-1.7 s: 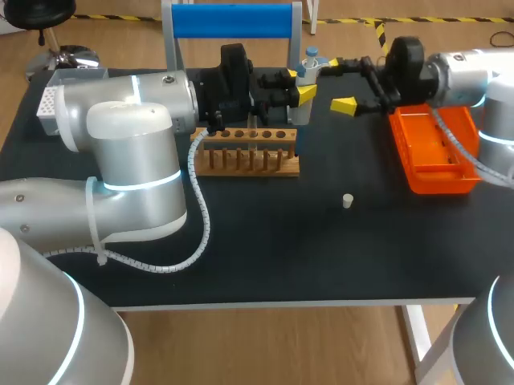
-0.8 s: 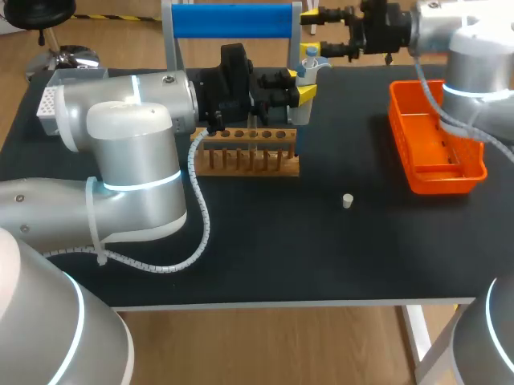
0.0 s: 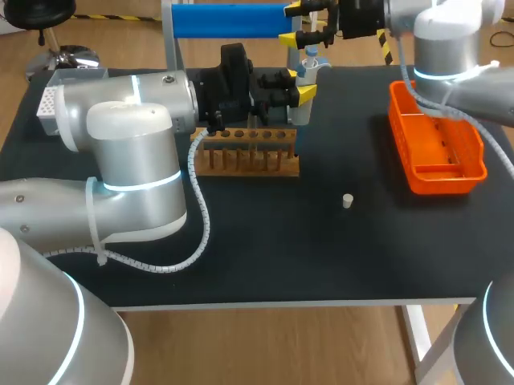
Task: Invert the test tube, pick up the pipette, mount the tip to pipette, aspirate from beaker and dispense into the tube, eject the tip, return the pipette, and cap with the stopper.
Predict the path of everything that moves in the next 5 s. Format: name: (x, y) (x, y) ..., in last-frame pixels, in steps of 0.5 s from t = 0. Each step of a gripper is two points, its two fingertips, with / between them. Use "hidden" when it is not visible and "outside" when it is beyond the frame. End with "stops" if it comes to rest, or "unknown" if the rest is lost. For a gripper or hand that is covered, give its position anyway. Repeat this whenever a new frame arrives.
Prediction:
white and blue pipette: (304, 96) (304, 96) (304, 96) (296, 94) (250, 83) (198, 67) (179, 49) (177, 37) stops
robot's left gripper: (311, 79)/(316, 87) (311, 79)/(316, 87) (311, 79)/(316, 87) (310, 78)/(315, 87) (260, 67)/(266, 74) (197, 50)/(205, 56) (177, 28)/(187, 33) (176, 16)/(186, 19) (180, 13)/(189, 17) stops
robot's right gripper: (277, 39)/(281, 14) (276, 37)/(281, 13) (276, 37)/(281, 13) (276, 37)/(281, 14) (276, 37)/(281, 14) (276, 37)/(281, 14) (276, 37)/(281, 14) (276, 37)/(281, 14) (276, 37)/(281, 14) (269, 37)/(276, 14) (258, 39)/(268, 15)

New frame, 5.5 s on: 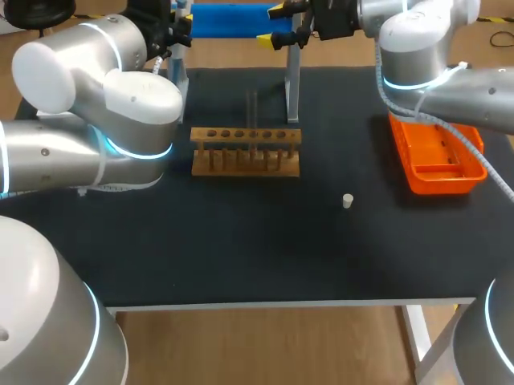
white and blue pipette: (178, 34) (183, 28) (190, 23) hidden hidden hidden hidden hidden hidden (192, 34) (192, 34)
robot's left gripper: (179, 13)/(189, 17) (181, 10)/(191, 13) (184, 4)/(195, 7) (186, 5)/(196, 7) (187, 11)/(197, 12) (188, 17)/(198, 19) (188, 21)/(198, 22) (172, 11)/(211, 15) (171, 0)/(211, 10) (180, 12)/(215, 32) (204, 34)/(224, 64)

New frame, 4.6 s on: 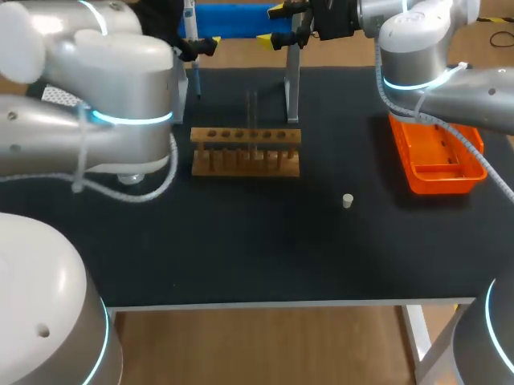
robot's left gripper: (185, 16)/(217, 38) (207, 40)/(224, 70) (221, 55)/(230, 83) (233, 66)/(240, 93) (243, 74)/(250, 102) (249, 91)/(258, 117) (256, 93)/(263, 120) (260, 96)/(266, 123) stops

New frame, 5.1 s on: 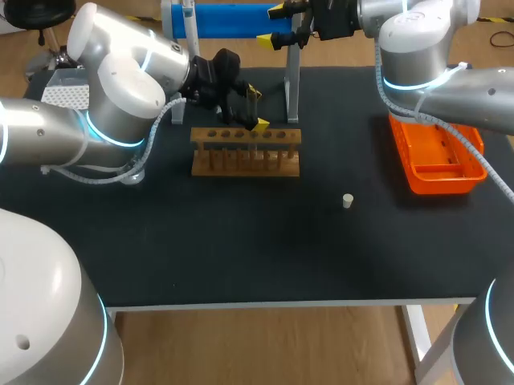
robot's right gripper: (256, 40)/(265, 16) (258, 44)/(267, 21) (303, 83)/(310, 58) (349, 141)/(356, 114) (359, 184)/(369, 155) (359, 203)/(370, 174) (352, 216)/(363, 188) (344, 217)/(356, 190) (343, 211)/(353, 192) (340, 207)/(349, 192) (339, 204)/(345, 193)

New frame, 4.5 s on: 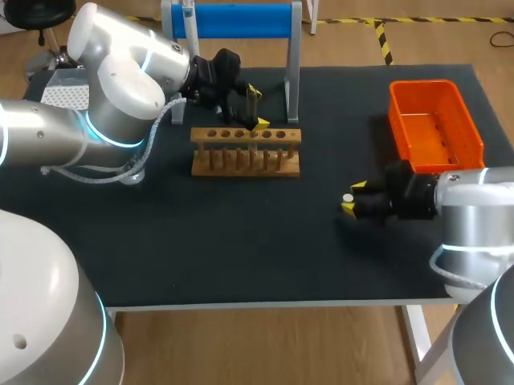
small white stopper: (348, 201) (347, 200) (347, 200) (347, 200) (346, 194) (340, 171) (332, 152) (325, 136) (321, 128) (300, 107) (279, 87)
robot's right gripper: (340, 207)/(349, 192) (339, 204)/(345, 193) (338, 204)/(344, 194) (339, 201)/(342, 196) (339, 198)/(342, 193) (335, 175)/(337, 170) (317, 139)/(319, 133) (318, 138)/(319, 132) (314, 131)/(315, 125) (292, 105)/(293, 99) (272, 91)/(273, 85)

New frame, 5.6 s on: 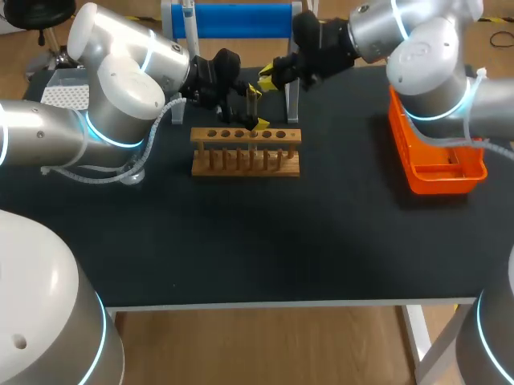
small white stopper: (265, 83) (258, 81) (255, 82) (253, 84) (252, 85) (252, 85) (251, 83) (252, 87) stops
robot's right gripper: (258, 85)/(258, 80) (251, 84)/(252, 79) (247, 84)/(247, 79) (245, 86)/(246, 81) (244, 88)/(245, 83) (244, 87)/(245, 82) (243, 85)/(244, 80) (243, 89)/(244, 84) (245, 95)/(245, 90) (251, 104)/(254, 81) (260, 98)/(260, 81)

